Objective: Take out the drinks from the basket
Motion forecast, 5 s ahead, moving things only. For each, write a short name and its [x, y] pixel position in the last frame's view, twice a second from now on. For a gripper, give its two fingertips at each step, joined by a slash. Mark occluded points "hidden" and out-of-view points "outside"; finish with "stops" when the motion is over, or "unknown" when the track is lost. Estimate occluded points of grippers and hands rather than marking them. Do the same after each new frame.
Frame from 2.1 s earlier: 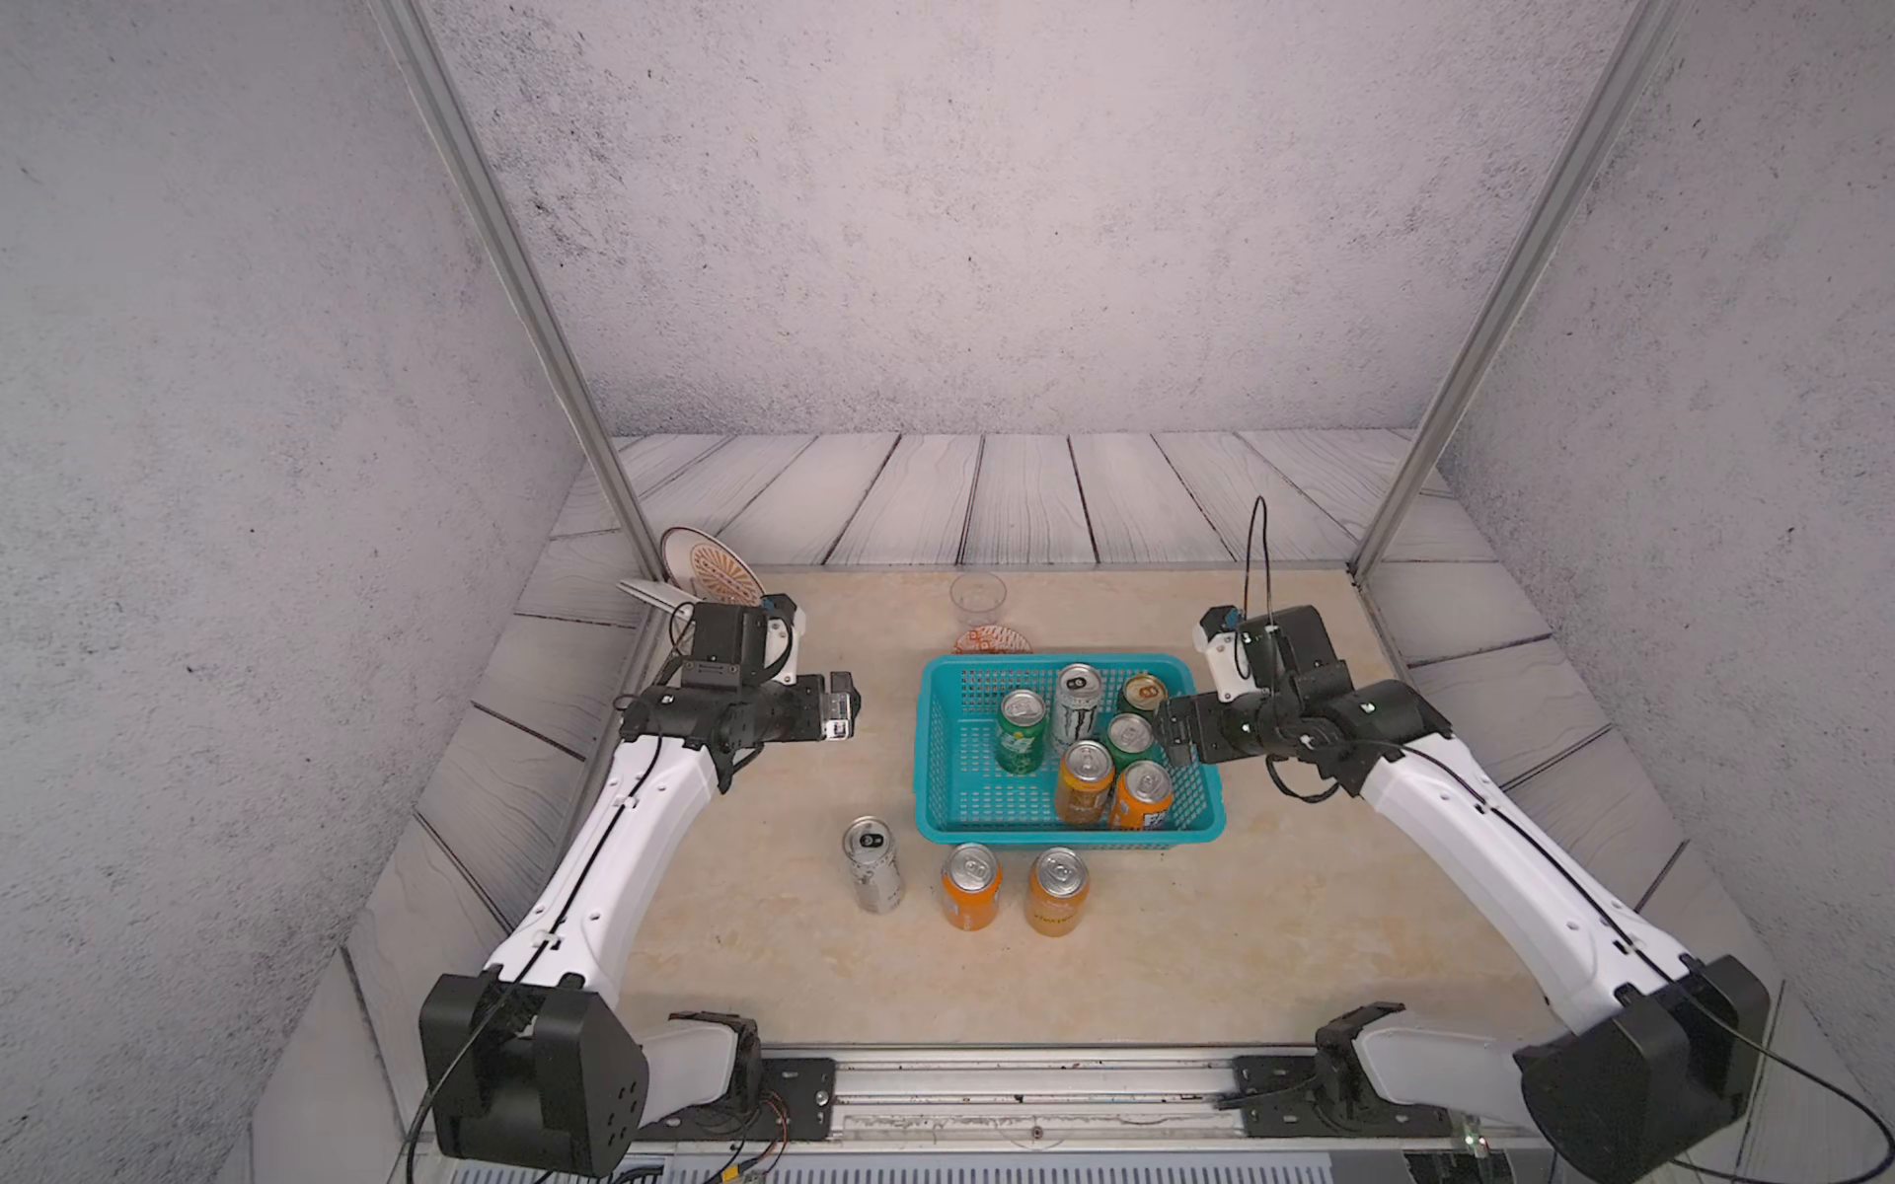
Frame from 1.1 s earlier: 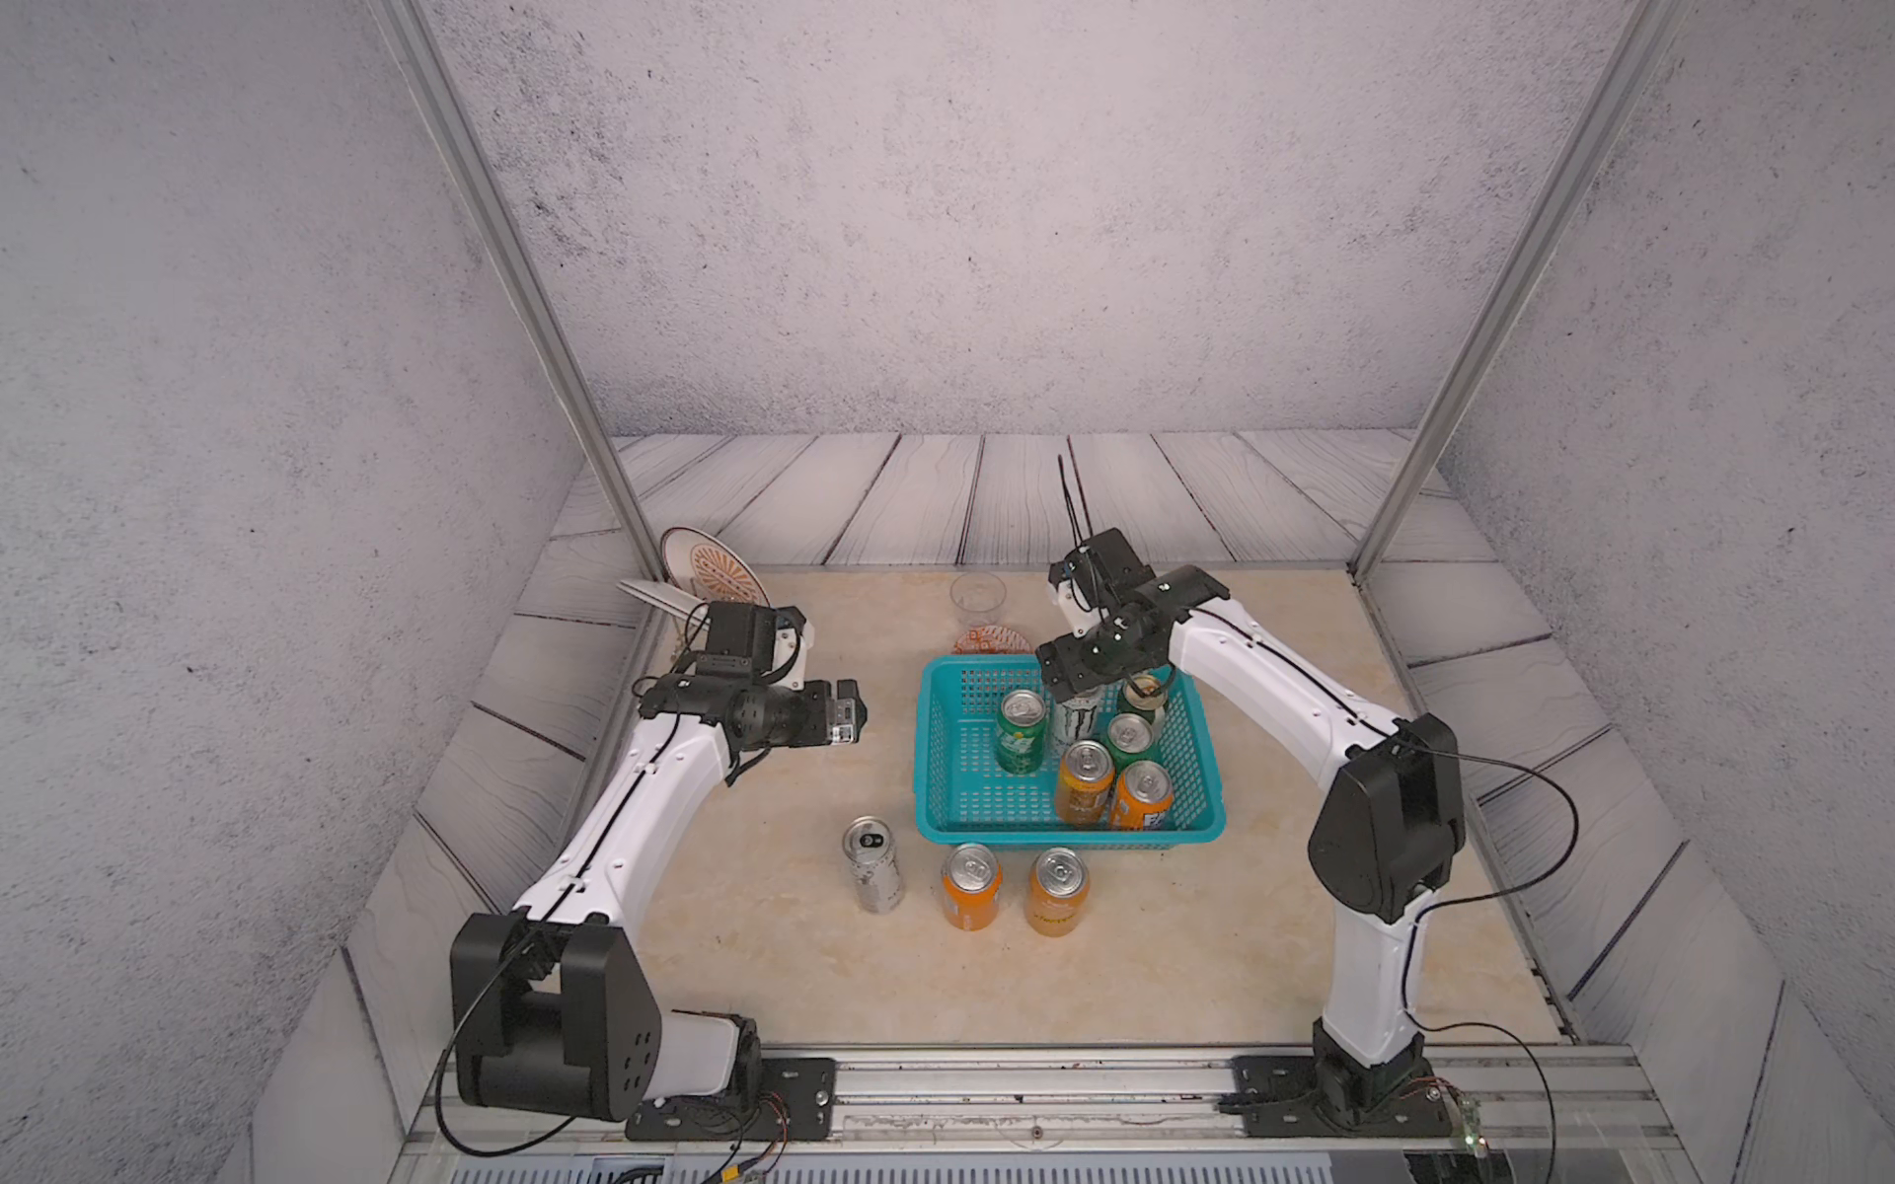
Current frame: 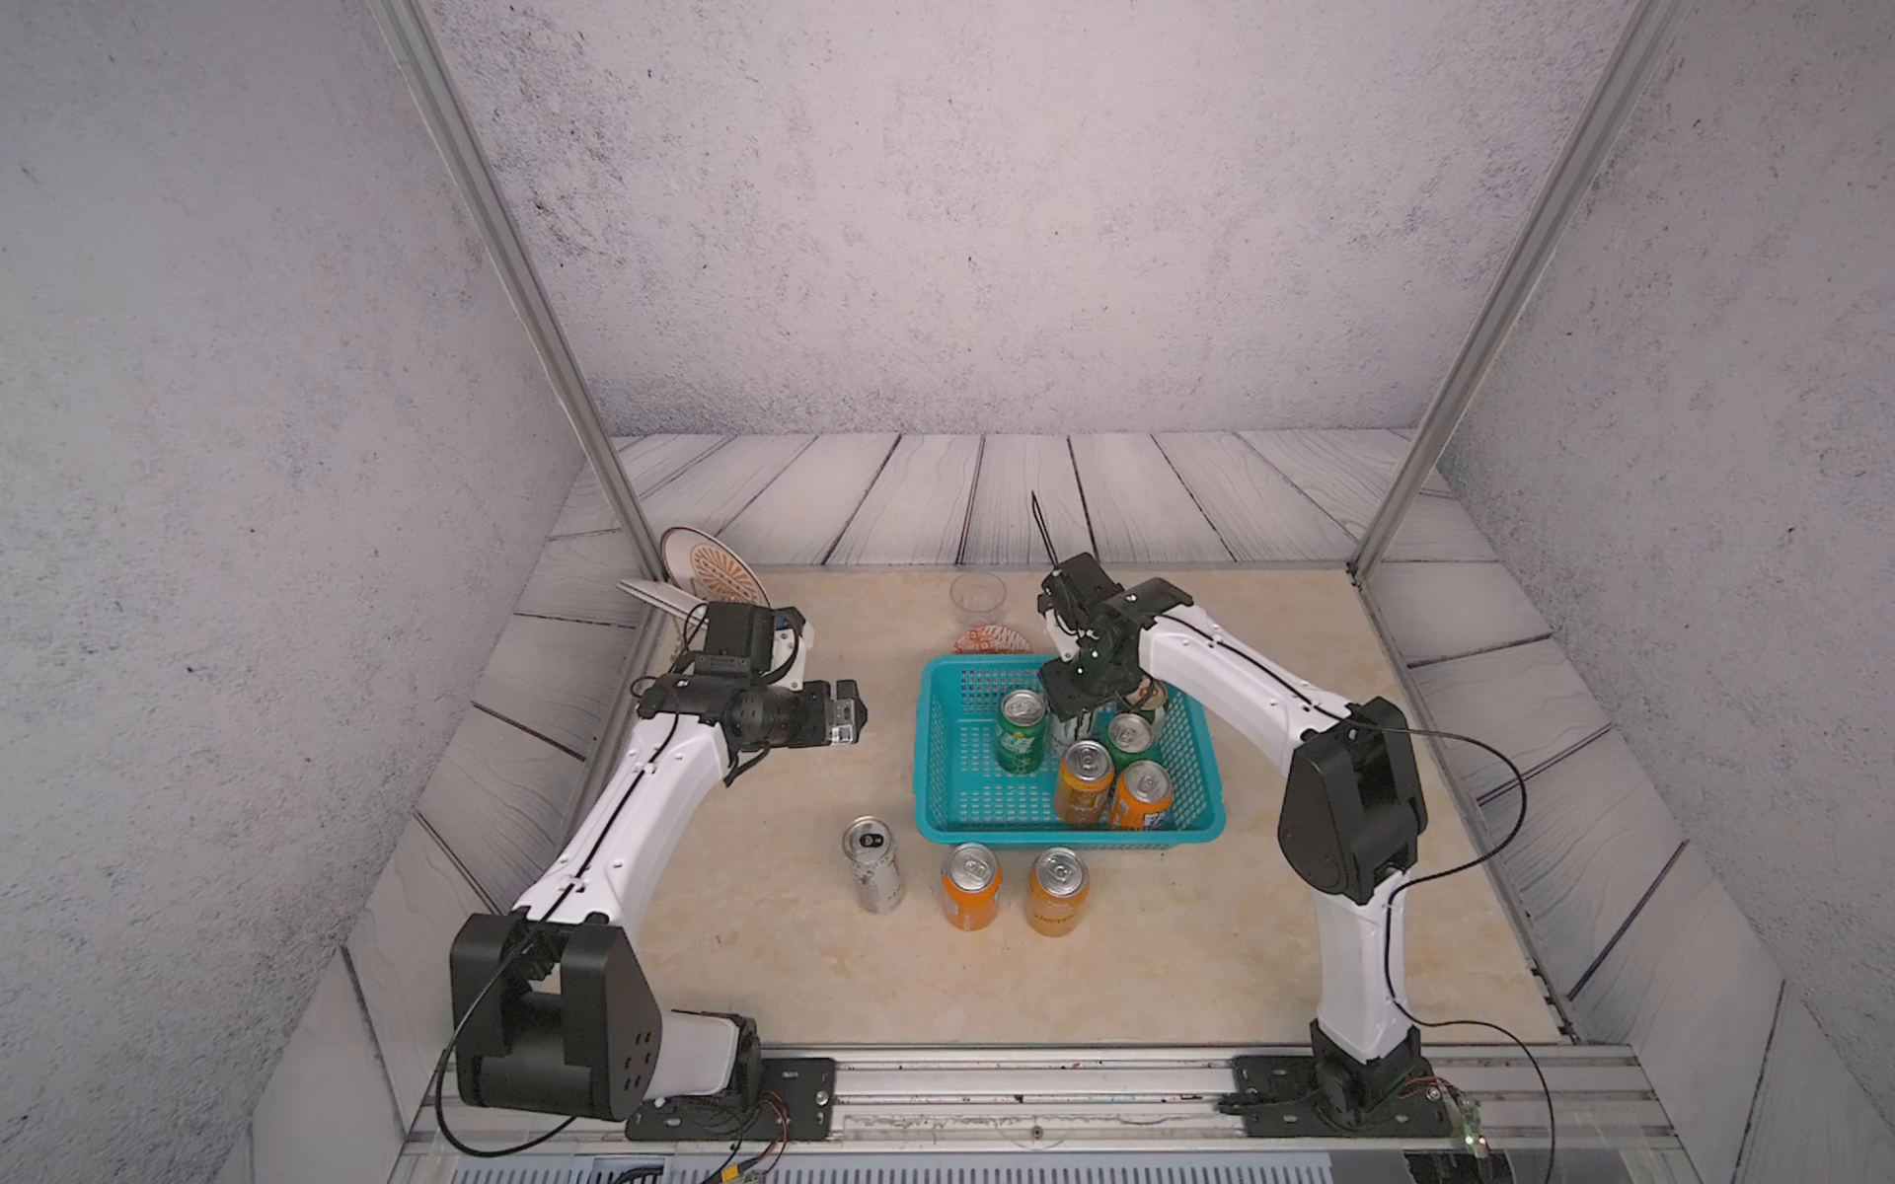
silver drink can: [1072, 710] [1081, 704] [1104, 702] [1137, 749] [1155, 817] [1153, 863] [1145, 871] stops
robot's right gripper: [1050, 708]/[1090, 691] [1064, 698]/[1105, 681] [1092, 685]/[1138, 664] [1125, 731]/[1173, 704] [1151, 802]/[1198, 775] [1147, 854]/[1193, 832] [1130, 862]/[1176, 841] [1118, 867]/[1164, 847] [1118, 871]/[1164, 852] [1110, 871]/[1173, 846] [1102, 838]/[1179, 804]

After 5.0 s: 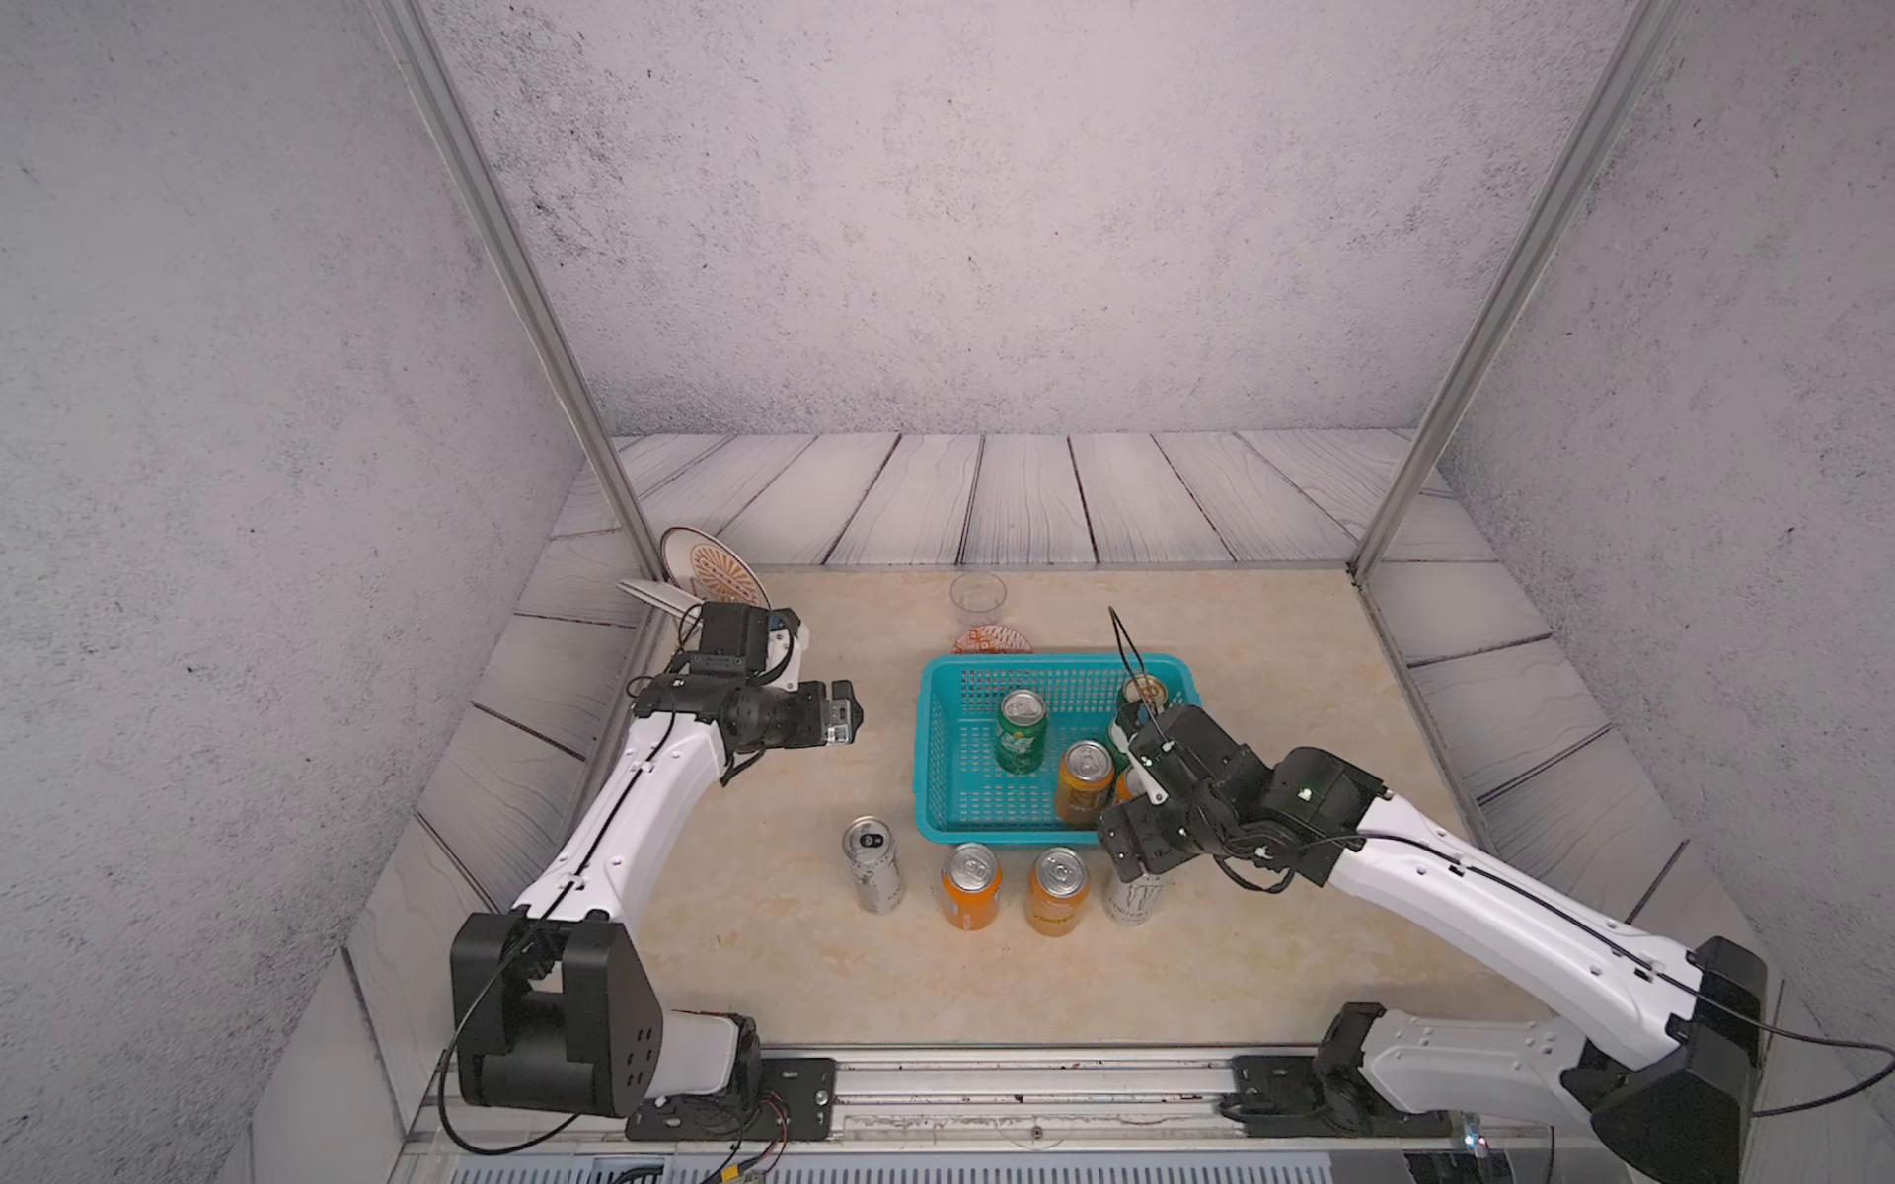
green soda can: [1022, 731] [1022, 731] [1022, 731] [1022, 731] [1022, 731] [1022, 731] [1030, 736] [1047, 717] [1094, 702] [1177, 745] [1240, 819]
robot's right gripper: [1102, 838]/[1179, 804] [1051, 772]/[1123, 730] [1003, 731]/[1069, 693] [989, 731]/[1050, 696] [992, 736]/[1042, 706] [996, 741]/[1039, 715] [1003, 742]/[1045, 715] [1023, 717]/[1069, 689] [1072, 698]/[1124, 668] [1168, 739]/[1227, 709] [1229, 826]/[1294, 803]

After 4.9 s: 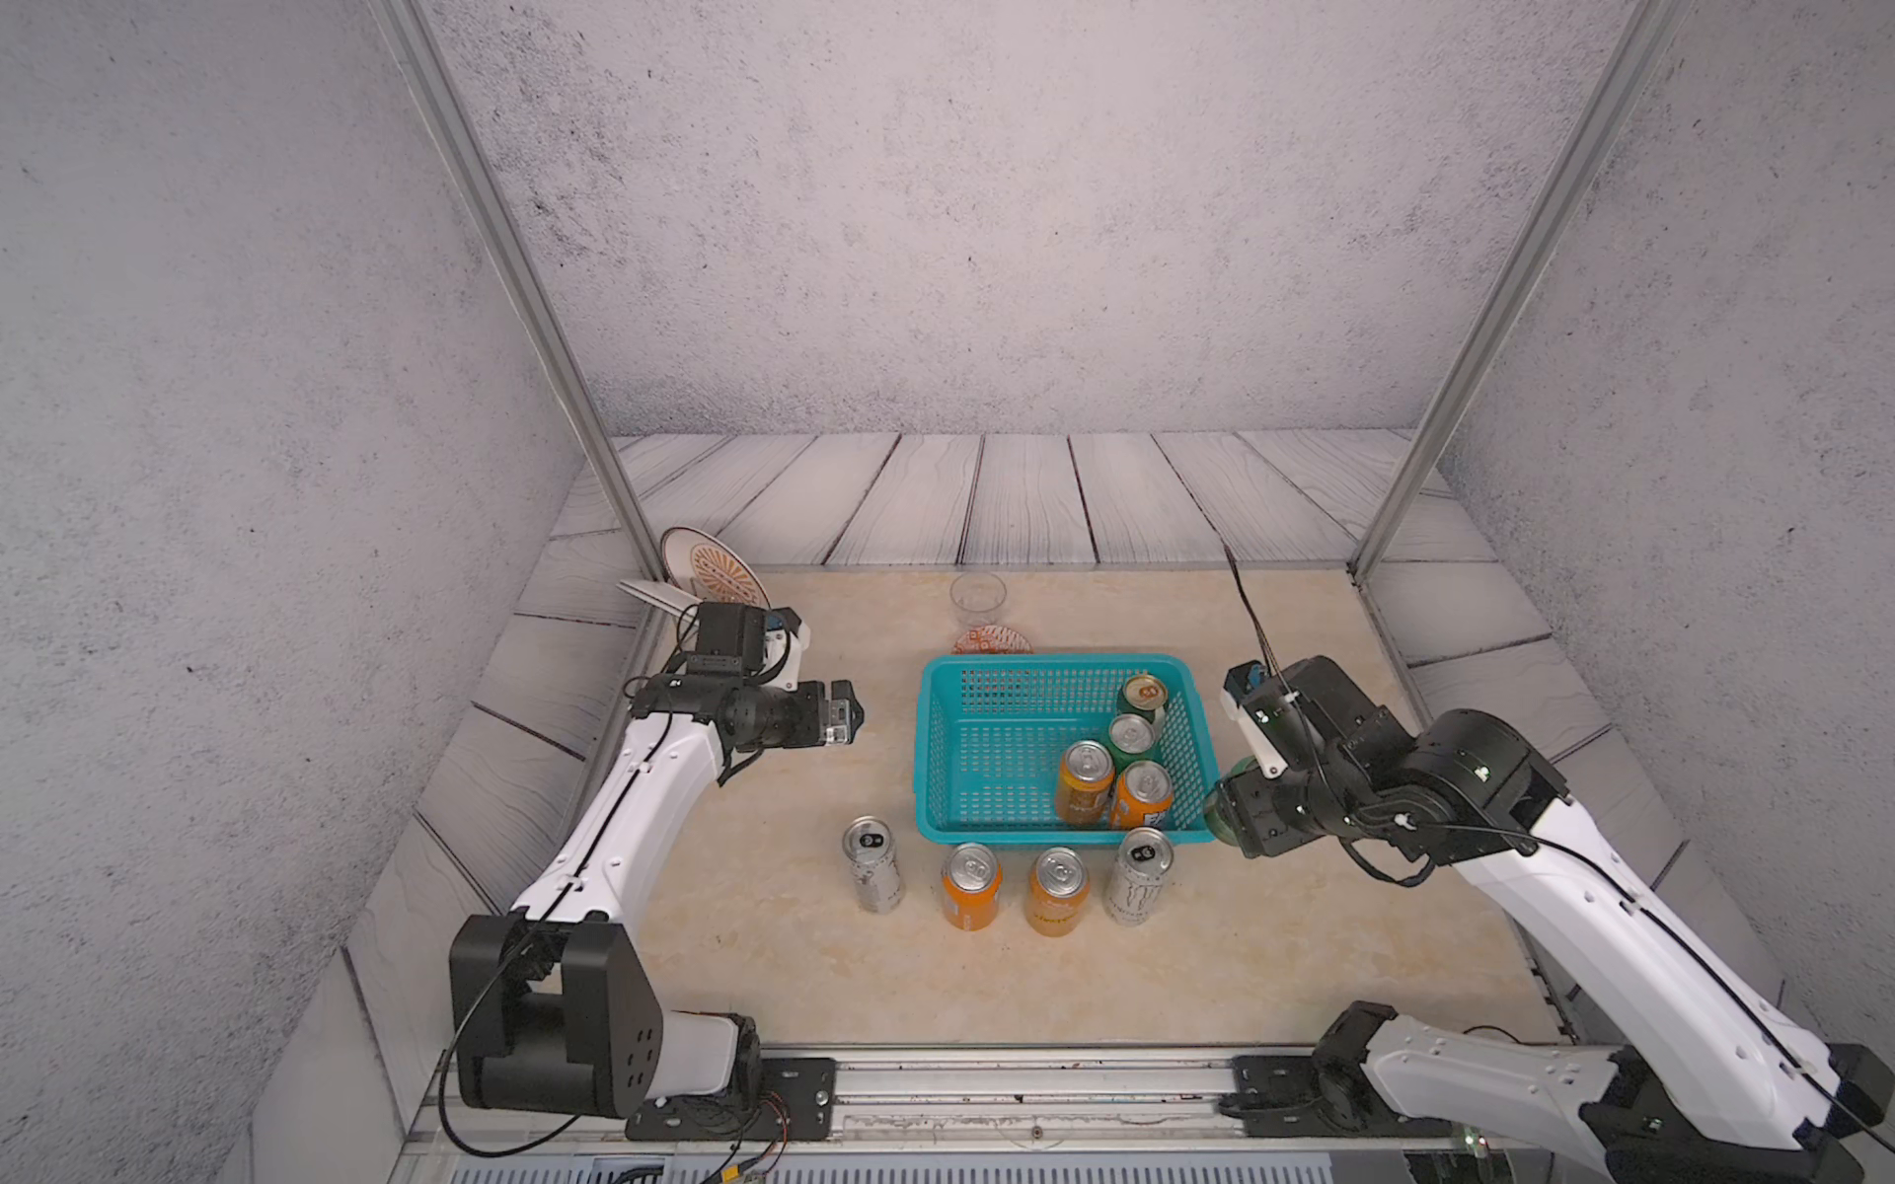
green soda can: [1241, 811] [1236, 851] [1228, 871] [1219, 875] stops
robot's left gripper: [792, 724]/[861, 716] [792, 724]/[861, 716] [792, 724]/[861, 716] [791, 724]/[860, 716] [791, 724]/[860, 716] [791, 724]/[860, 716] [789, 724]/[858, 715] [790, 724]/[859, 715] [801, 714]/[868, 707] [835, 691]/[901, 702] [947, 706]/[1015, 743]
robot's right gripper: [1224, 809]/[1287, 785] [1223, 859]/[1286, 842] [1208, 873]/[1269, 859] [1199, 876]/[1259, 863] [1195, 892]/[1253, 884] [1188, 883]/[1245, 877] [1183, 881]/[1248, 874] [1184, 863]/[1256, 855] [1210, 797]/[1300, 789] [1257, 761]/[1346, 772] [1268, 764]/[1356, 779]

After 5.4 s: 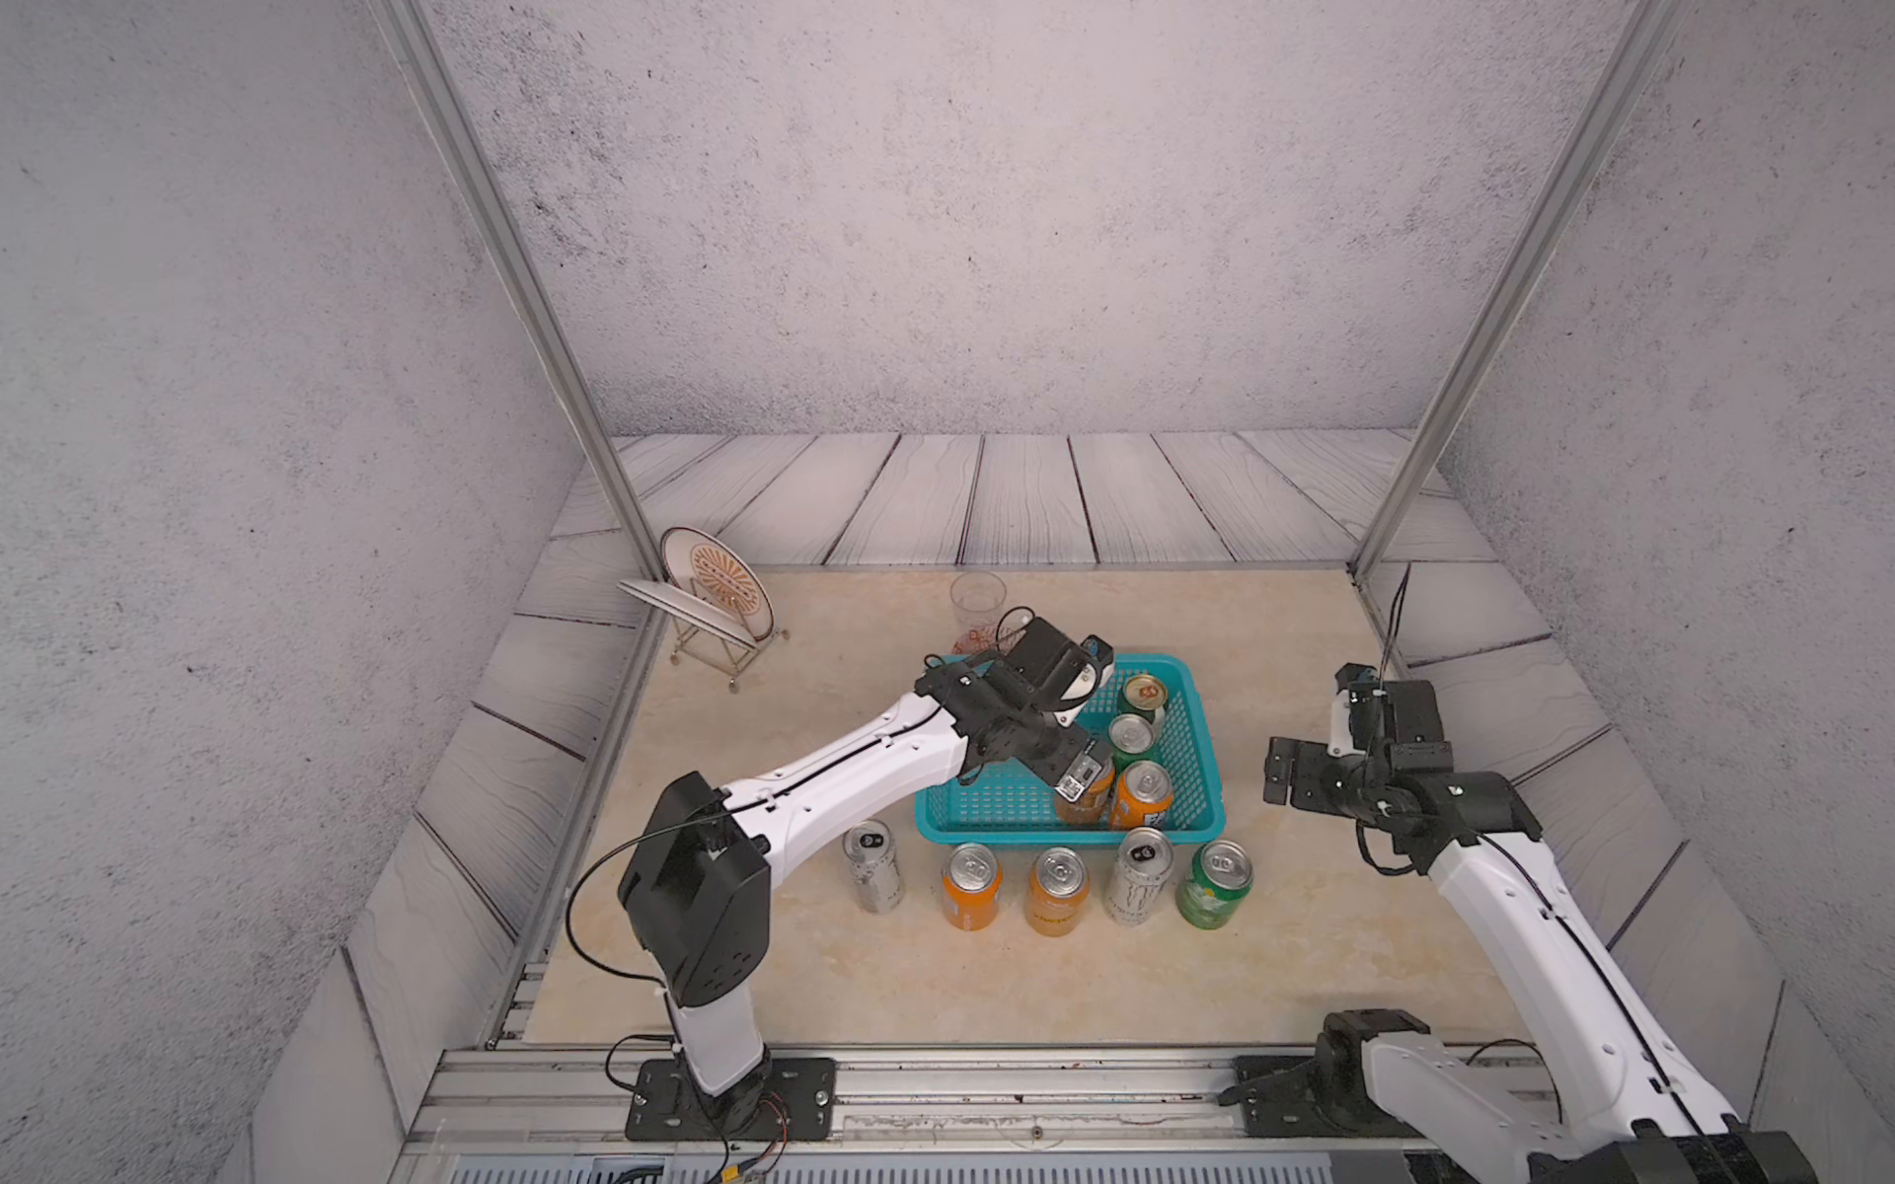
light orange soda can: [1084, 781] [1084, 781] [1084, 781] [1077, 781] [1056, 771] [1012, 778] [952, 836] [906, 891] [919, 931] [923, 947] [928, 956]
robot's left gripper: [1035, 718]/[1097, 765] [1052, 742]/[1109, 790] [1065, 756]/[1112, 796] [1068, 761]/[1109, 796] [1052, 736]/[1096, 773] [1014, 725]/[1064, 767] [919, 780]/[974, 822] [890, 851]/[943, 892] [905, 883]/[956, 925] [900, 919]/[952, 957] [900, 934]/[952, 968]

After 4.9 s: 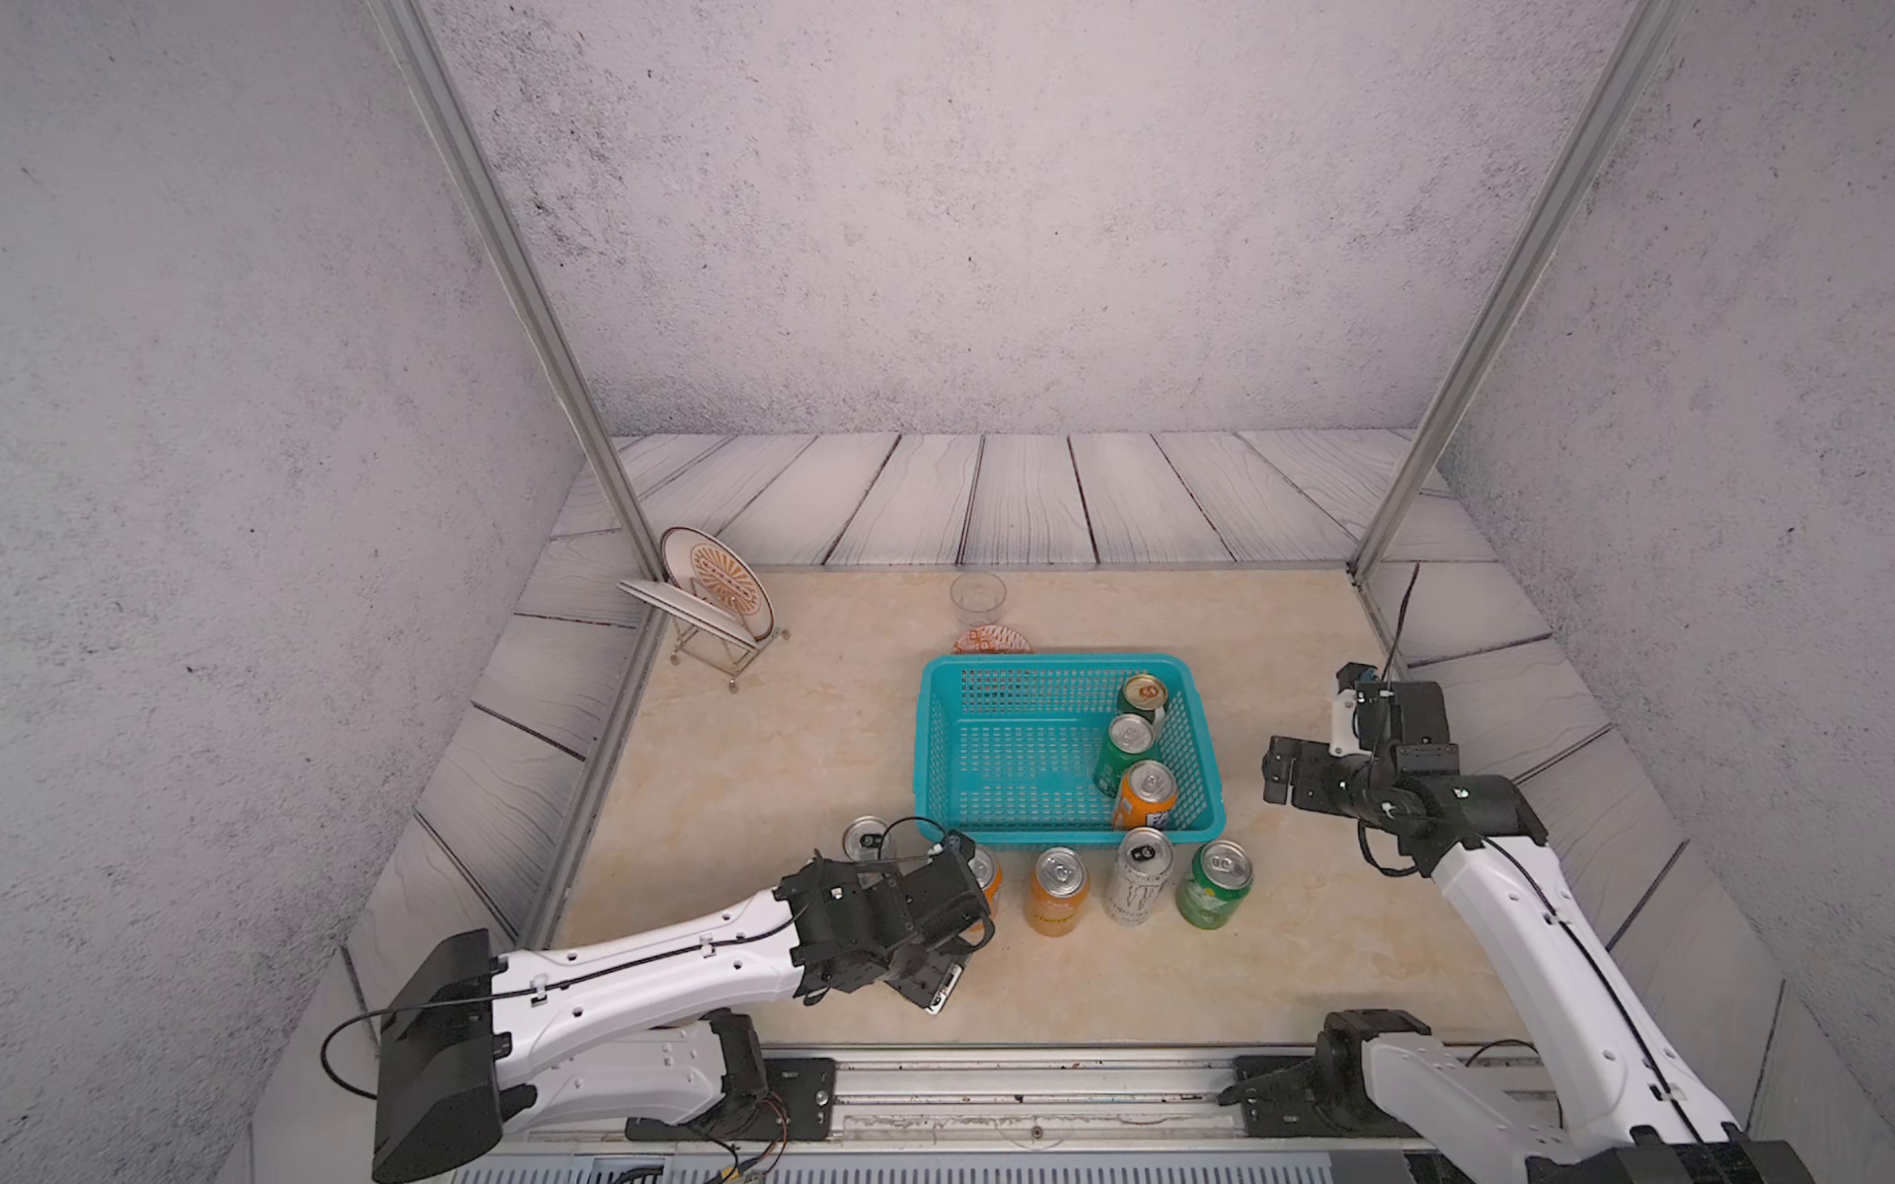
bright orange soda can: [1143, 799] [1143, 799] [1143, 799] [1143, 799] [1143, 799] [1143, 799] [1143, 799] [1143, 799] [1133, 797] [1116, 793] [1104, 762]
robot's left gripper: [900, 933]/[952, 967] [907, 933]/[959, 965] [896, 927]/[961, 966] [907, 877]/[985, 924] [996, 774]/[1076, 830] [1090, 739]/[1165, 791] [1113, 749]/[1188, 787] [1109, 773]/[1179, 811] [1116, 783]/[1168, 813] [1097, 767]/[1145, 800] [1082, 726]/[1136, 759]

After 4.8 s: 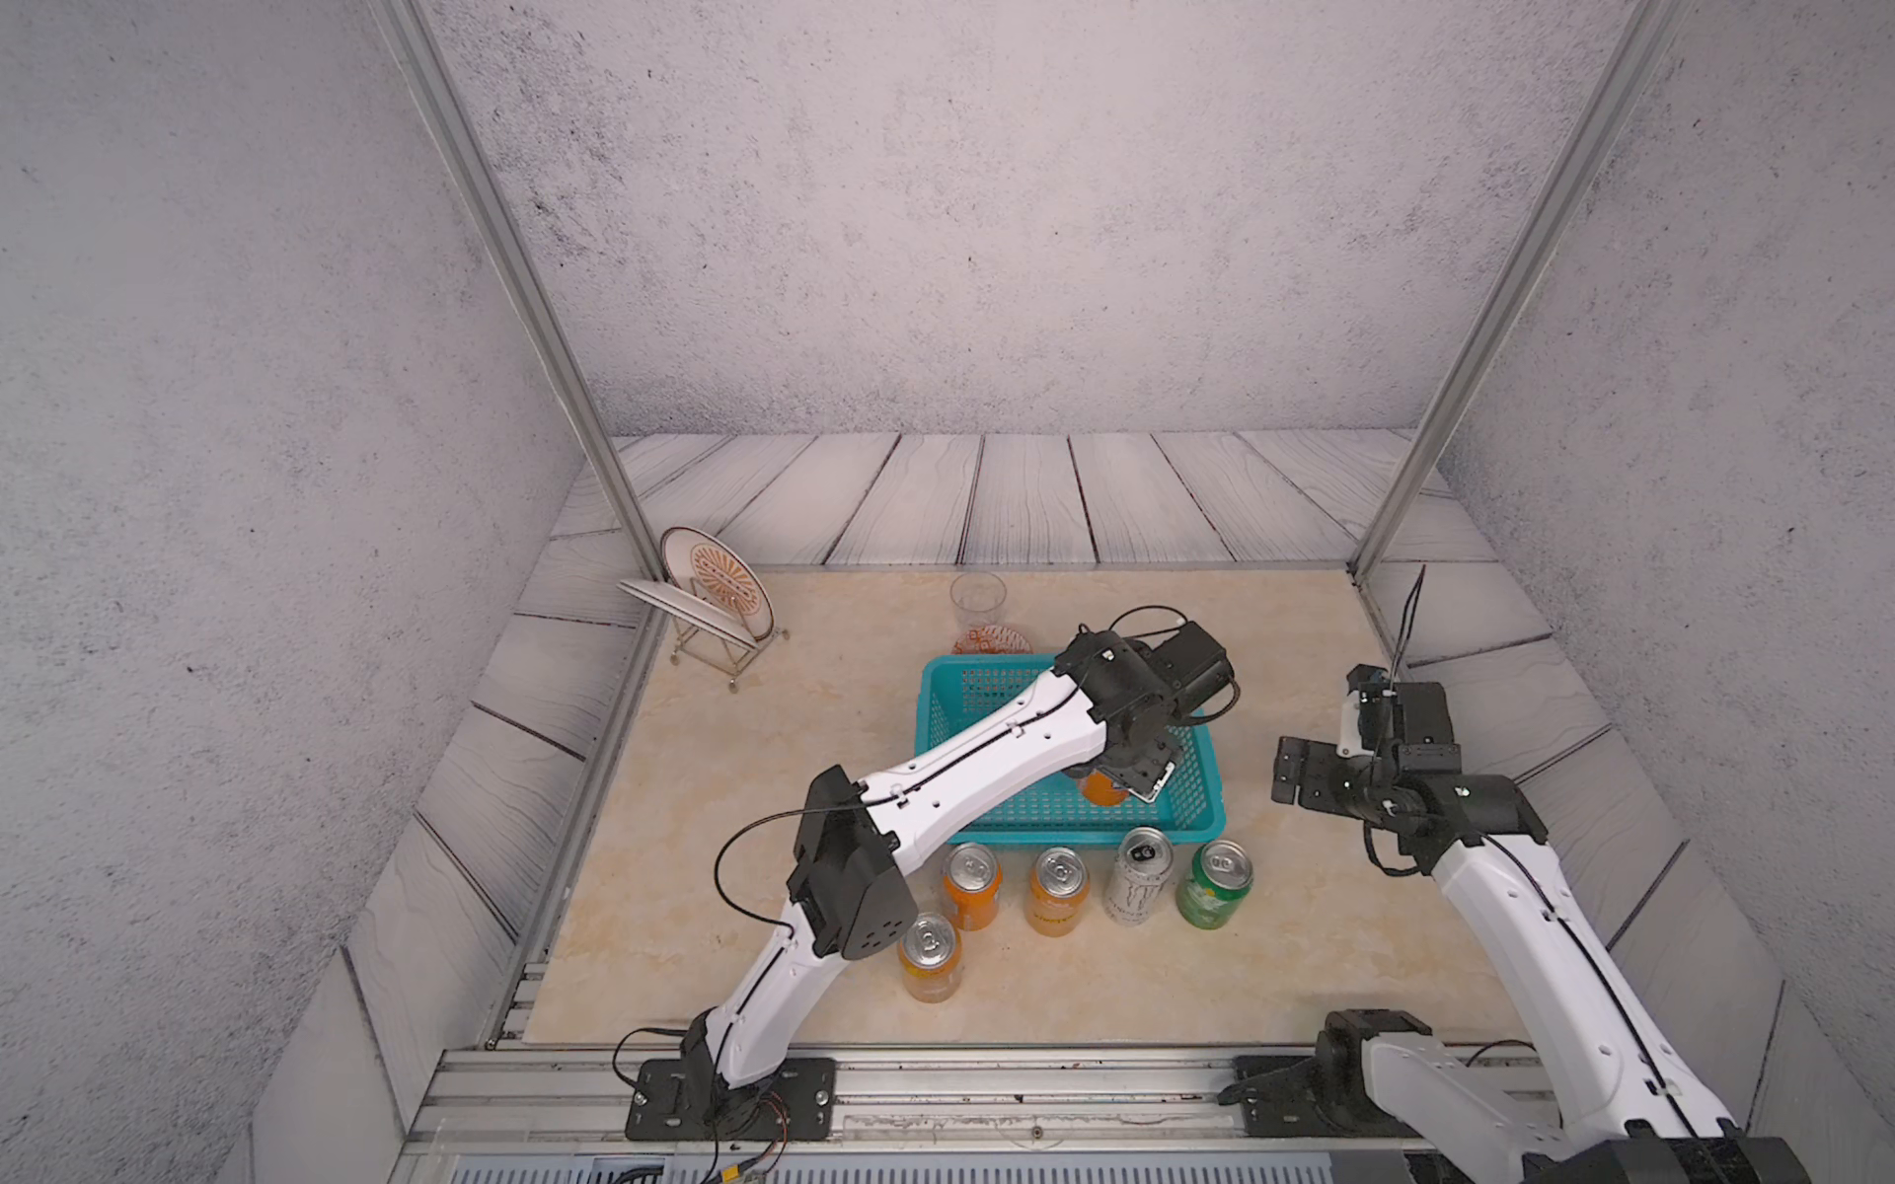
bright orange soda can: [1113, 770] [1090, 752] [1051, 814] [1028, 871] [1019, 918] [1016, 944] [1016, 953] stops
robot's left gripper: [1090, 740]/[1142, 773] [1063, 719]/[1120, 755] [1028, 775]/[1083, 820] [1008, 836]/[1061, 885] [1000, 877]/[1052, 927] [995, 907]/[1046, 953] [994, 915]/[1046, 960] [996, 929]/[1046, 975] [997, 935]/[1049, 981] [993, 929]/[1056, 984] [977, 861]/[1049, 930]

